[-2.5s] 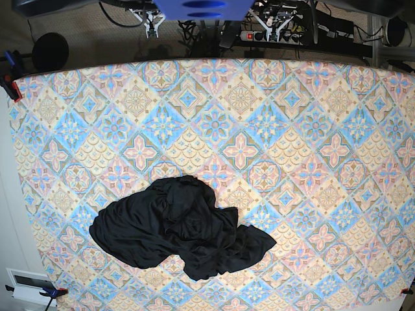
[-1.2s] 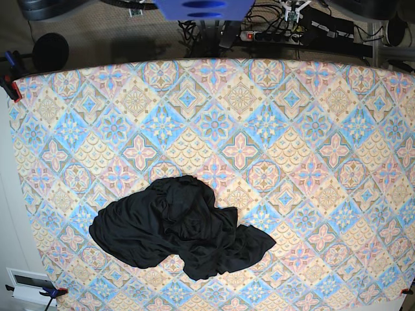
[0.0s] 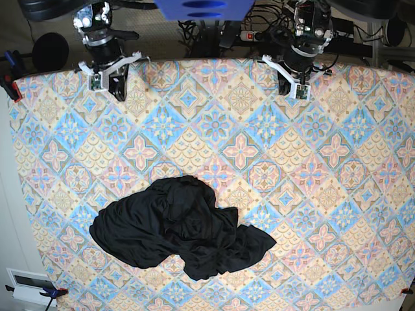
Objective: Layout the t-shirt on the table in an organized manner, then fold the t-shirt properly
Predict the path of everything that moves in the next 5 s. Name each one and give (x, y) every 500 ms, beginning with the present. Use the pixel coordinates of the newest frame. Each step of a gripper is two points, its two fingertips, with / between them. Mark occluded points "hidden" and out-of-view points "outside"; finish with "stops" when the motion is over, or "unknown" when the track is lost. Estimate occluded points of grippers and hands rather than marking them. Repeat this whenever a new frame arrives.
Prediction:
black long-sleeved t-shirt: (178, 229) (178, 229) (178, 229) (178, 229) (178, 229) (176, 228) (168, 224) (159, 219) (149, 212) (146, 210) (146, 210)
robot's left gripper: (280, 92)/(280, 92) (279, 129)/(279, 129) (283, 131)/(275, 130) (283, 131)/(275, 130) (283, 129)/(275, 128) (282, 127)/(275, 126) (283, 138)/(275, 137) (281, 167)/(274, 166) (234, 207)/(227, 204) (240, 214)/(229, 214) (219, 210)/(208, 210)
robot's right gripper: (125, 94)/(125, 94) (167, 149)/(165, 150) (193, 179)/(181, 186) (201, 194)/(183, 204) (200, 178)/(184, 189) (193, 211)/(192, 211) (120, 186)/(118, 186) (41, 164)/(40, 163) (47, 148)/(46, 147) (53, 151)/(52, 150) (62, 151)/(60, 151)

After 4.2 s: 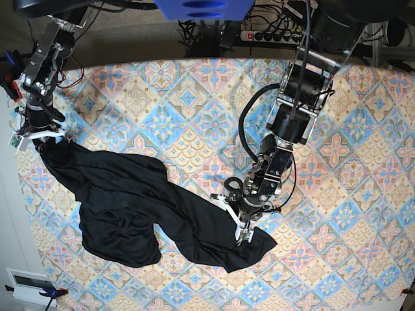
black long-sleeved t-shirt: (145, 210) (146, 210) (147, 211) (145, 209) (143, 208) (143, 208) (143, 208) (155, 201) (161, 193) (156, 187) (148, 179)
robot's left gripper: (235, 216)/(228, 214) (230, 212)/(218, 213) (218, 209)/(210, 209) (216, 208)/(216, 208) (284, 170)/(284, 170) (241, 209)/(226, 203) (212, 203)/(208, 200) (272, 186)/(272, 186) (396, 188)/(396, 188) (362, 174)/(361, 174) (243, 198)/(235, 195)
robot's right gripper: (47, 151)/(46, 150) (62, 152)/(60, 151) (59, 161)/(58, 160) (59, 158)/(58, 157) (64, 159)/(63, 159) (71, 161)/(70, 160) (71, 162)/(69, 161) (71, 161)/(69, 161) (70, 166)/(69, 166) (73, 138)/(72, 137) (42, 126)/(41, 126)

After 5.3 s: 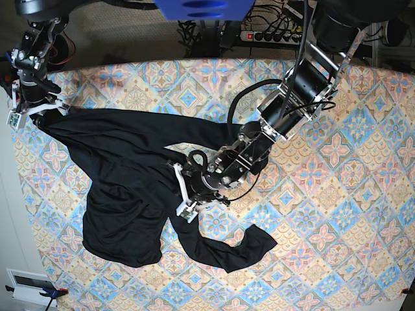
black long-sleeved t-shirt: (148, 179) (148, 179) (153, 179) (158, 180) (156, 180) (155, 180) stops
robot's left gripper: (187, 199)/(178, 193) (174, 192)/(167, 186) (216, 210)/(216, 210) (333, 237)/(332, 237) (298, 222)/(294, 221) (236, 208)/(228, 202) (212, 192)/(212, 192) (226, 245)/(226, 245) (274, 220)/(270, 221) (299, 185)/(292, 188) (302, 184)/(296, 187)
robot's right gripper: (45, 122)/(44, 122) (46, 122)/(45, 122) (47, 123)/(46, 123) (91, 133)/(90, 133) (91, 130)/(90, 130) (47, 128)/(45, 127) (51, 126)/(42, 123) (120, 159)/(108, 162) (174, 163)/(159, 176) (190, 173)/(179, 188) (184, 174)/(175, 185)

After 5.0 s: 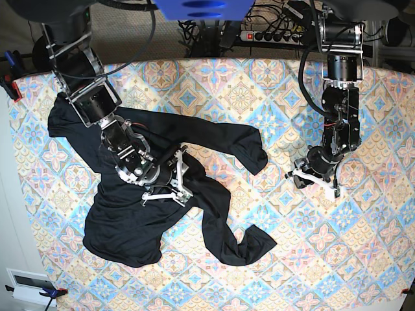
black long-sleeved t-shirt: (153, 177) (148, 177) (120, 175) (111, 174) stops
robot's left gripper: (302, 184)/(296, 187) (289, 179)/(282, 180) (245, 191)/(238, 190) (229, 191)/(221, 189) (237, 190)/(229, 188) (239, 190)/(232, 189) (239, 191)/(231, 189) (246, 193)/(239, 191) (261, 188)/(253, 186) (269, 190)/(261, 189) (270, 186)/(262, 185)
robot's right gripper: (184, 174)/(175, 185) (148, 205)/(147, 205) (25, 210)/(25, 210) (40, 181)/(30, 180) (100, 188)/(89, 193) (131, 174)/(115, 184) (135, 163)/(120, 172) (142, 159)/(142, 159) (169, 124)/(169, 124) (189, 124)/(189, 124) (163, 157)/(153, 164)

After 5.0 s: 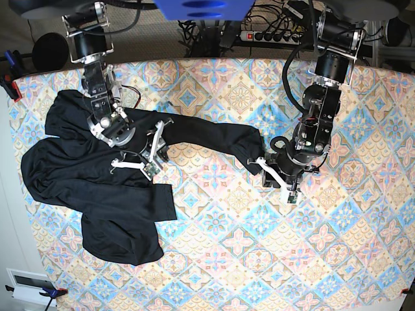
black long-sleeved t-shirt: (111, 172) (111, 172) (111, 172) (115, 170) (131, 160) (157, 142) (162, 136) (163, 137) (166, 140) (164, 144) (165, 145)
robot's left gripper: (270, 186)/(262, 185) (270, 186)/(262, 185) (270, 186)/(262, 185) (268, 187)/(260, 186) (268, 186)/(260, 184) (263, 178)/(255, 175) (245, 171)/(234, 162) (219, 182)/(219, 182) (195, 280)/(195, 280) (214, 266)/(198, 257) (219, 210)/(204, 202)
robot's right gripper: (163, 157)/(153, 164) (156, 154)/(144, 163) (147, 149)/(134, 158) (139, 159)/(139, 159) (197, 87)/(196, 88) (186, 86)/(186, 86) (162, 110)/(153, 119) (162, 116)/(152, 125) (142, 126)/(133, 134) stops

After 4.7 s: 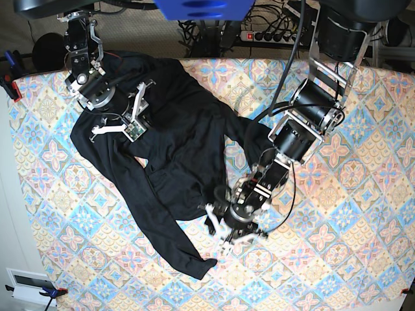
black long-sleeved t-shirt: (164, 144) (165, 146) (166, 147) (188, 154) (204, 157) (204, 157) (201, 156) (191, 154) (182, 152) (161, 160) (148, 165)
robot's left gripper: (221, 244)/(204, 235) (219, 205)/(204, 198) (210, 219)/(209, 219) (301, 279)/(300, 279) (404, 269)/(403, 269) (380, 211)/(380, 211) (365, 198)/(360, 199) (362, 198)/(357, 199) (344, 191)/(338, 192) (334, 193)/(328, 192) (301, 201)/(295, 200)
robot's right gripper: (146, 125)/(136, 134) (145, 125)/(136, 133) (145, 119)/(135, 127) (145, 127)/(134, 135) (145, 125)/(135, 133) (135, 167)/(124, 173) (126, 158)/(112, 164) (134, 139)/(121, 144) (108, 167)/(108, 167) (46, 211)/(46, 211) (21, 206)/(20, 206)

